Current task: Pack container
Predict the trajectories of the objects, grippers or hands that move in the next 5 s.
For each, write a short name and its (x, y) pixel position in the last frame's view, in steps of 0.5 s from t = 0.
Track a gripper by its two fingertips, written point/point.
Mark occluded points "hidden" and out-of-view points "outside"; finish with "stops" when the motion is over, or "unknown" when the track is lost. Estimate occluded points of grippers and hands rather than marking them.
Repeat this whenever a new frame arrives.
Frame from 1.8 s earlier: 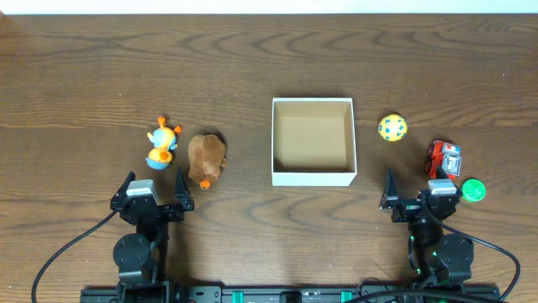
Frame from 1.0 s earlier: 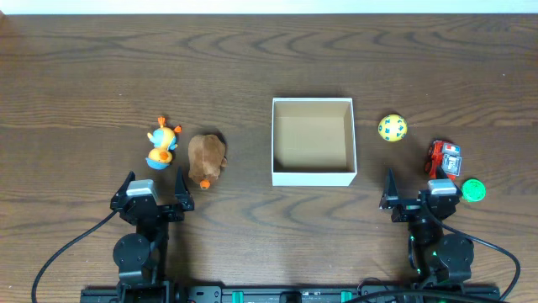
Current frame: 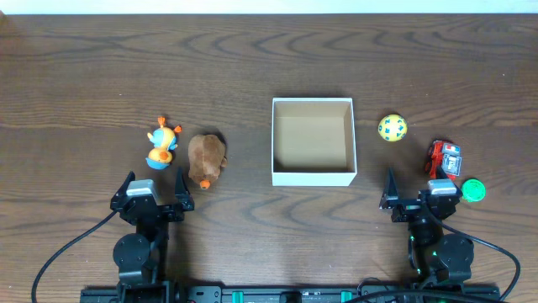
robot's left gripper: (135, 174)/(179, 169) (135, 174)/(179, 169) (135, 174)/(179, 169) (135, 174)/(179, 169) (135, 174)/(179, 169) (135, 174)/(179, 169) (135, 174)/(178, 168) (132, 174)/(175, 165) (126, 171)/(172, 157) (128, 177)/(173, 163) (128, 177)/(173, 164)
robot's right gripper: (389, 169)/(435, 167) (389, 169)/(435, 167) (389, 169)/(435, 167) (389, 169)/(435, 167) (389, 169)/(435, 167) (389, 169)/(435, 167) (386, 170)/(430, 169) (387, 153)/(432, 152) (380, 138)/(423, 137) (378, 140)/(387, 140) (348, 141)/(357, 139)

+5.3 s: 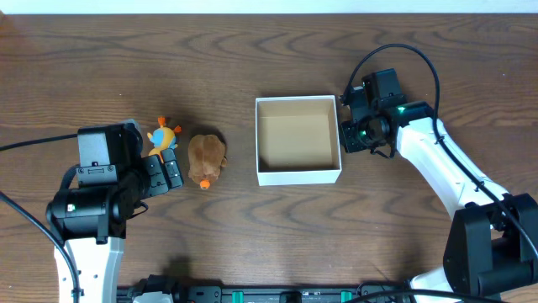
red toy truck: hidden hidden (443, 162) (443, 162) (443, 162) (443, 162) (443, 162) (443, 162) (433, 130) (407, 100) (328, 104)
robot's right gripper: (340, 139)/(350, 136) (349, 137)/(371, 134) (435, 122)/(479, 138) (438, 142)/(478, 160) (426, 155)/(465, 171) (436, 160)/(454, 167) (437, 160)/(454, 167) (437, 160)/(453, 167) (434, 160)/(450, 166) (392, 90)/(411, 91) (307, 110)/(325, 110)

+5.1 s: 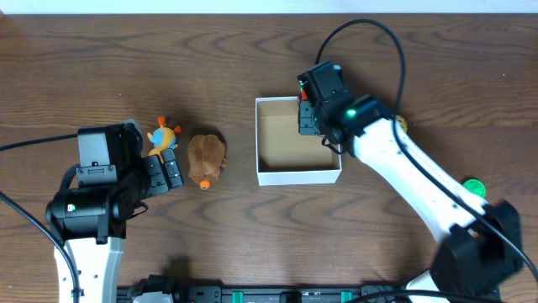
red toy truck: (312, 104) (308, 127) stops
yellow ball with blue marks: (393, 128) (393, 128) (393, 128) (393, 128) (393, 128) (392, 128) (390, 129) hidden hidden hidden (285, 124)
robot's right gripper: (306, 115)/(324, 115) (304, 128)/(322, 129) (298, 126)/(326, 127) (371, 65)/(418, 76) (378, 109)/(417, 121) (375, 121)/(409, 131) (388, 126)/(397, 129) (386, 111)/(396, 113) (303, 98)/(314, 95) (283, 118)/(292, 115) (272, 119)/(298, 111)

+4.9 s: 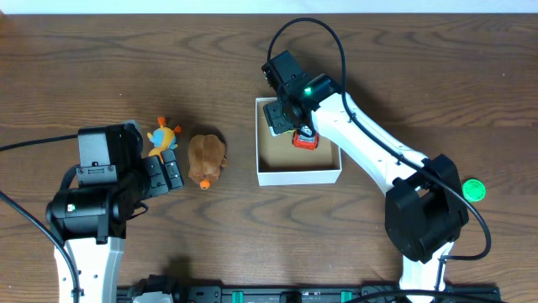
yellow ball with blue marks: (285, 123) (283, 131) (281, 139) (281, 140) (281, 140) (280, 138) (280, 137) (280, 138) hidden hidden hidden
brown plush animal: (207, 160) (207, 160) (207, 160) (207, 160) (207, 160) (206, 160) (206, 160) (258, 130) (301, 148) (300, 156) (299, 156)
robot's left gripper: (128, 178)/(174, 165) (128, 179)/(174, 165) (128, 179)/(174, 165) (154, 158)/(198, 151) (174, 163)/(214, 156) (186, 162)/(222, 158) (198, 159)/(208, 158) (256, 125)/(266, 131) (293, 143)/(300, 151) (281, 139)/(305, 171) (280, 125)/(309, 158)
robot's right gripper: (273, 120)/(298, 113) (270, 119)/(298, 109) (278, 107)/(315, 98) (392, 87)/(436, 100) (394, 101)/(437, 114) (393, 105)/(436, 117) stops

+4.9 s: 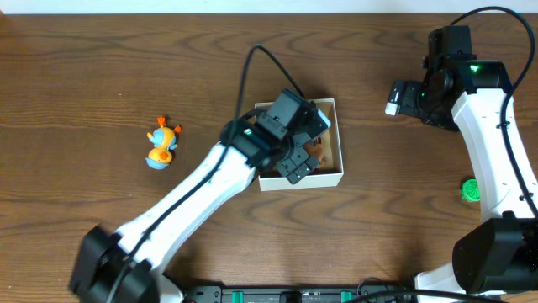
brown plush animal: (299, 156) (299, 158) (289, 162) (288, 162) stops
orange and blue toy duck: (162, 144) (162, 144) (162, 144) (162, 144) hidden hidden (162, 144) (163, 144) (179, 134) (216, 105) (245, 114)
robot's left gripper: (281, 130)/(308, 163) (277, 132)/(306, 157) (281, 151)/(309, 170) (280, 136)/(313, 159) (220, 116)/(263, 128) (135, 131)/(176, 121) (150, 154)/(186, 145) (161, 154)/(174, 151) (167, 153)/(168, 153) (189, 120)/(190, 120) (269, 133)/(270, 133)

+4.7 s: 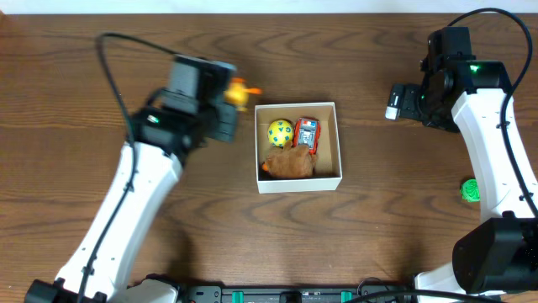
white cardboard box: (298, 147) (290, 149) (285, 150) stops
orange and blue toy duck: (229, 96) (253, 123) (269, 141) stops
green round toy: (473, 190) (473, 190) (473, 190) (473, 190) (473, 190) (473, 190) (473, 190) (473, 190) (466, 185) (434, 162) (346, 112)
robot's left gripper: (227, 113)/(228, 113) (270, 141)/(271, 141) (254, 138)/(287, 145) (208, 117)/(253, 121) (134, 128)/(179, 113) stops
robot's right gripper: (392, 111)/(436, 121) (392, 111)/(436, 121) (392, 111)/(436, 121) (399, 113)/(442, 125) (453, 141)/(490, 170) (467, 168)/(498, 199) (458, 176)/(486, 207) (462, 181)/(480, 201) (463, 183)/(476, 197) (425, 157)/(441, 168) (323, 124)/(341, 120)

